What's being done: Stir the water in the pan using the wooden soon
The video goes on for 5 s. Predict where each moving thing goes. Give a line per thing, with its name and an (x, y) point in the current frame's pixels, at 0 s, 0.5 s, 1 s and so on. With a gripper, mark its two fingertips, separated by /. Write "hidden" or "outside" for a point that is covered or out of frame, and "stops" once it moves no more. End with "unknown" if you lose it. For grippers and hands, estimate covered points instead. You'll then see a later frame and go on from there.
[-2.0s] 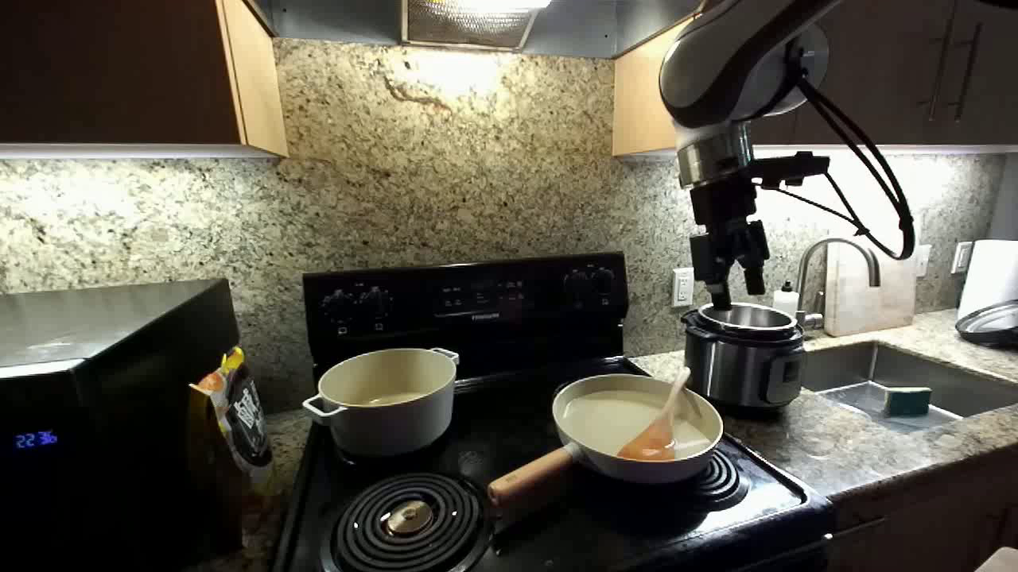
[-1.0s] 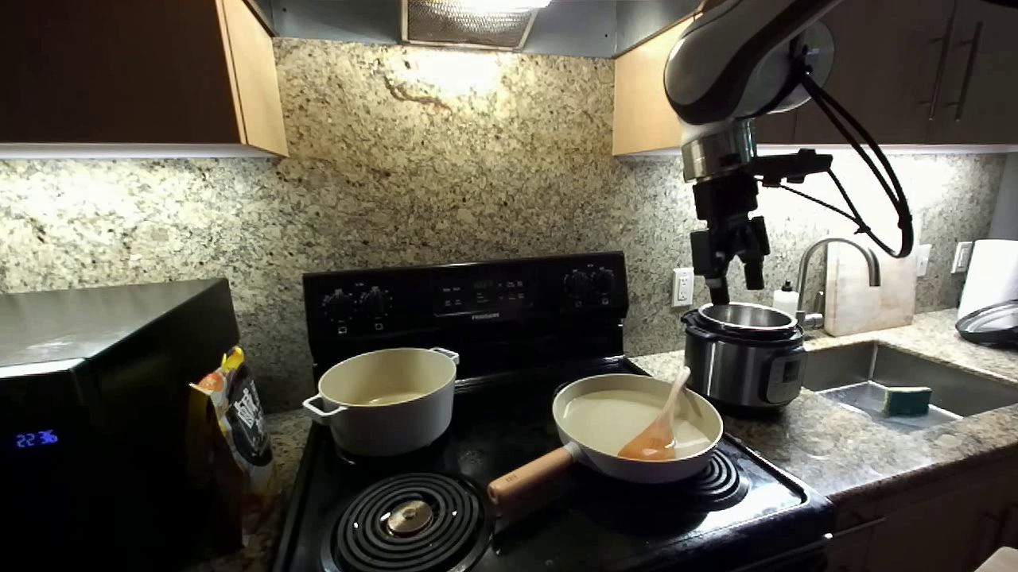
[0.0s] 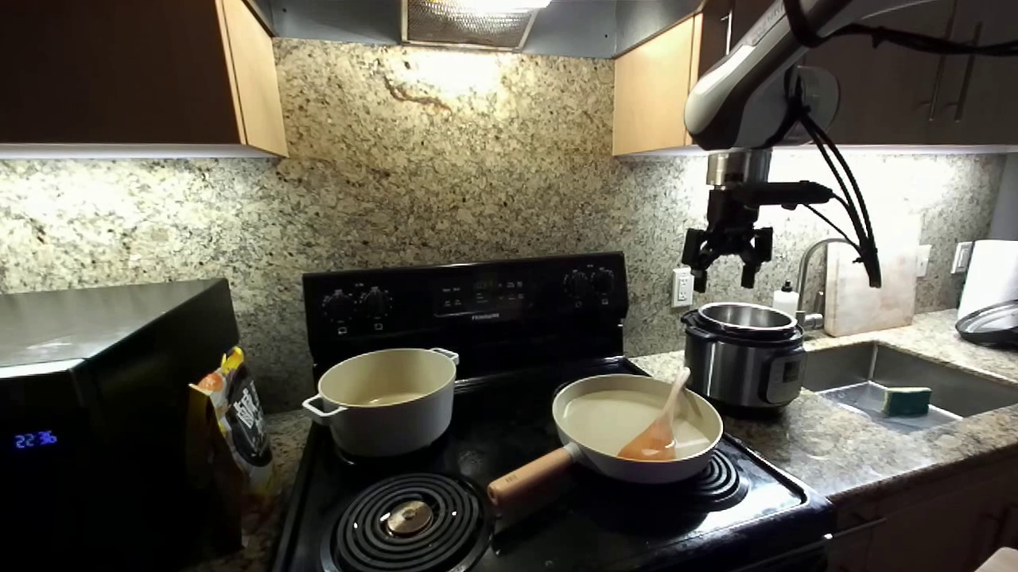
gripper: (746, 288)/(702, 292) (729, 294)/(679, 290) (717, 313)/(667, 302) (720, 319)/(671, 306) (722, 356)/(676, 339) (723, 379)/(674, 364) (715, 381)/(666, 370) (706, 392)/(677, 387) (697, 387)/(690, 386) (708, 393)/(680, 390) (707, 396)/(679, 392)

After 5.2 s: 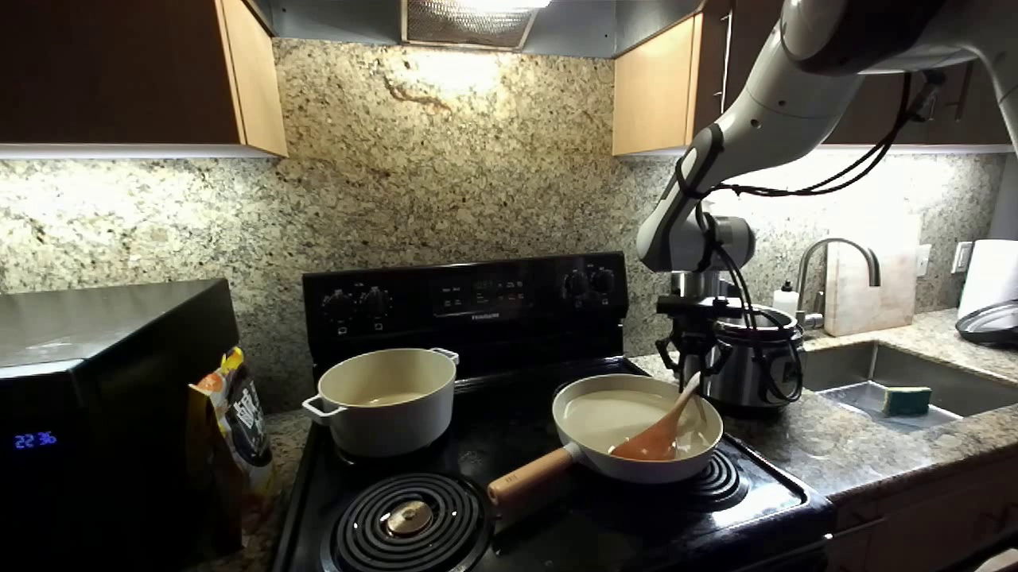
wooden spoon: (659, 427) (658, 412) (657, 396) (662, 390) (655, 388) (658, 382) (661, 376) (654, 375) (649, 379) stops
gripper: (701, 395)/(683, 393) (693, 386)/(681, 384) (683, 353)/(673, 351) (690, 337)/(680, 335) (679, 331)/(669, 329) (689, 320)/(679, 318) (695, 315)/(684, 312) (688, 320)/(678, 317) (682, 325)/(672, 322) (671, 329)/(661, 327) (683, 331)/(673, 329)

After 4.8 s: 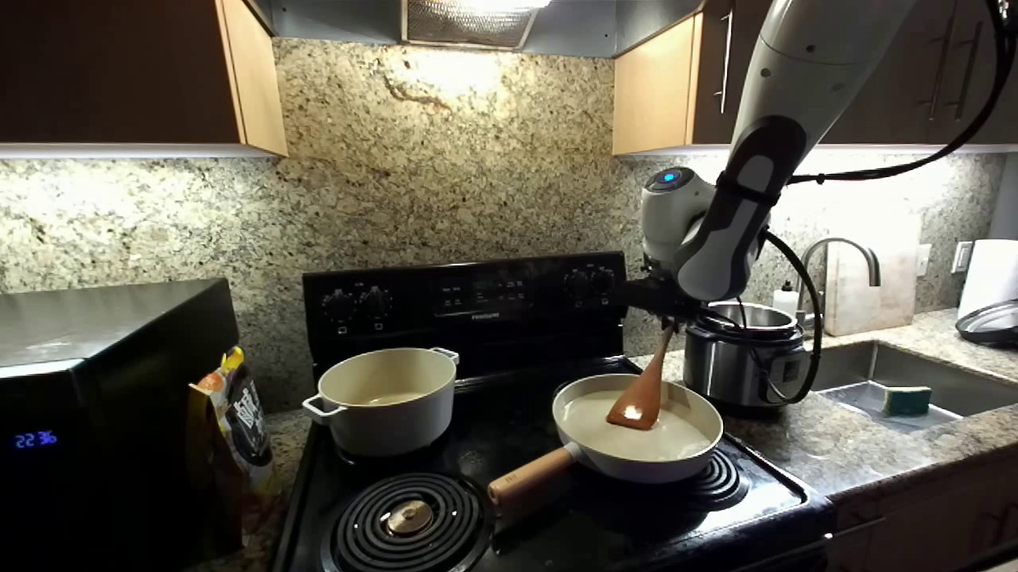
gripper: (676, 331)/(667, 328) (683, 334)/(673, 331) (676, 333)/(666, 331) (675, 334)/(665, 332) (673, 333)/(663, 330) (662, 340)/(652, 338) (689, 330)/(678, 328) (660, 353)/(650, 352) (689, 330)/(679, 328) (657, 355)/(647, 353) (681, 334)/(671, 332)

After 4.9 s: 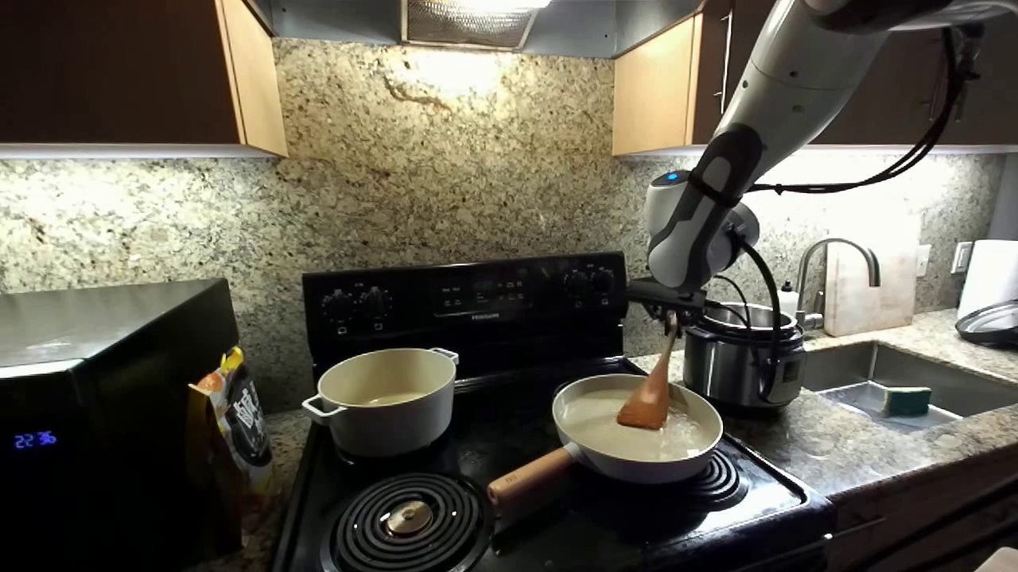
wooden spoon: (651, 384) (641, 389) (651, 383) (650, 386) (655, 385) (645, 393) (649, 393) (648, 392) (633, 397) stops
gripper: (677, 337)/(667, 335) (660, 346)/(650, 344) (687, 325)/(677, 323) (664, 344)/(654, 343) (685, 328)/(675, 327) (661, 345)/(651, 344) (684, 335)/(674, 334) (666, 346)/(656, 344) (656, 348)/(646, 347) (668, 343)/(658, 341) (655, 346)/(646, 344)

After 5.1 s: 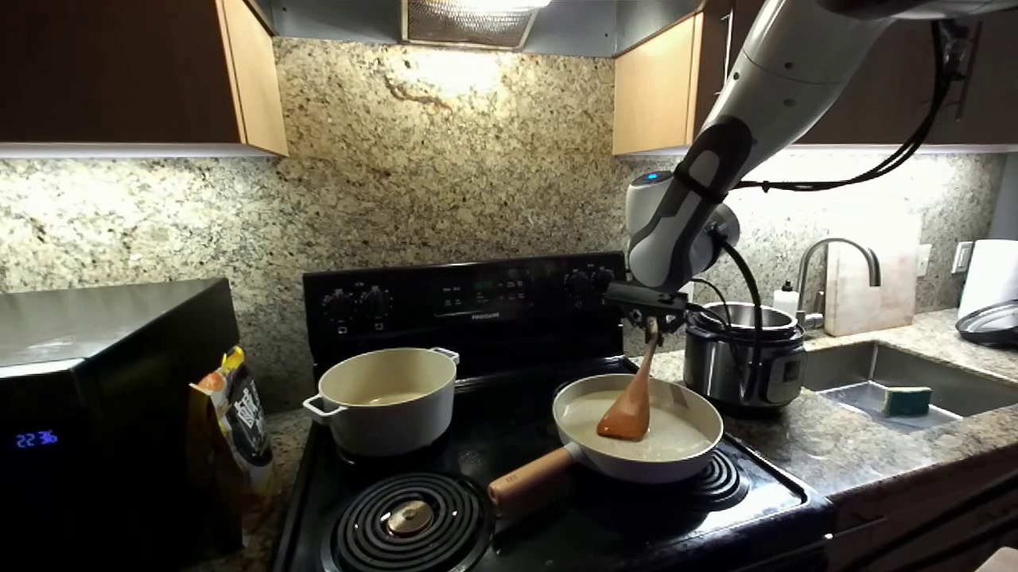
wooden spoon: (630, 394) (655, 384) (624, 400) (629, 397) (634, 394) (631, 393) (629, 391) (639, 385) (614, 396) stops
gripper: (658, 344)/(649, 342) (686, 336)/(676, 334) (652, 353)/(642, 351) (684, 338)/(674, 336) (657, 345)/(647, 344) (683, 333)/(673, 331) (656, 340)/(646, 338) (683, 334)/(674, 331) (648, 349)/(639, 346) (672, 336)/(662, 333) (650, 356)/(641, 354)

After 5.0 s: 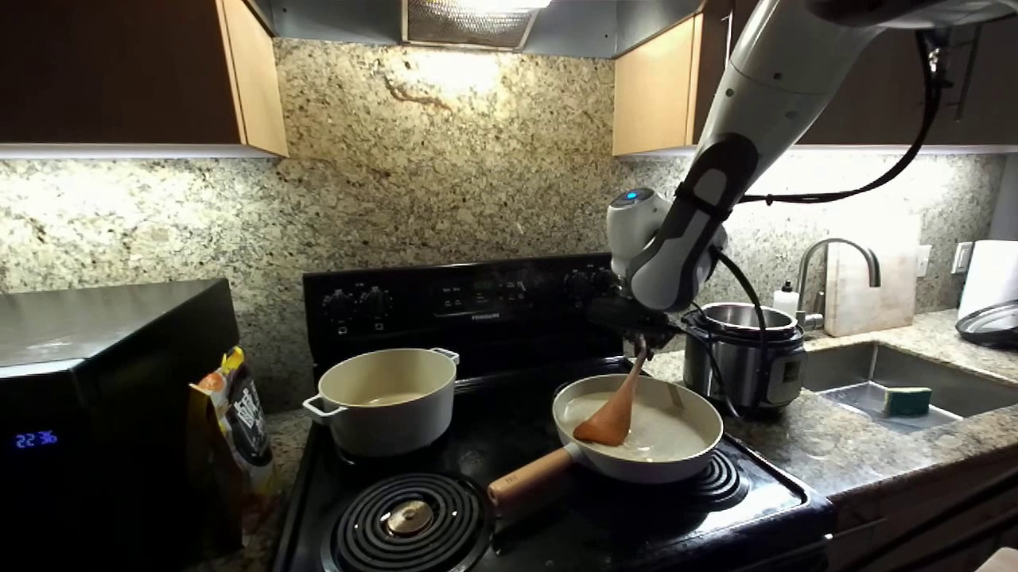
wooden spoon: (612, 400) (619, 400) (625, 399) (618, 403) (631, 401) (636, 401) (632, 403) (628, 405) (639, 400) (649, 398) (642, 405)
gripper: (650, 356)/(641, 354) (672, 347)/(662, 345) (687, 331)/(677, 328) (656, 355)/(646, 352) (692, 343)/(682, 340) (655, 364)/(645, 361) (683, 350)/(674, 347) (671, 351)/(661, 348) (677, 354)/(667, 351) (683, 350)/(674, 347) (670, 362)/(660, 360)

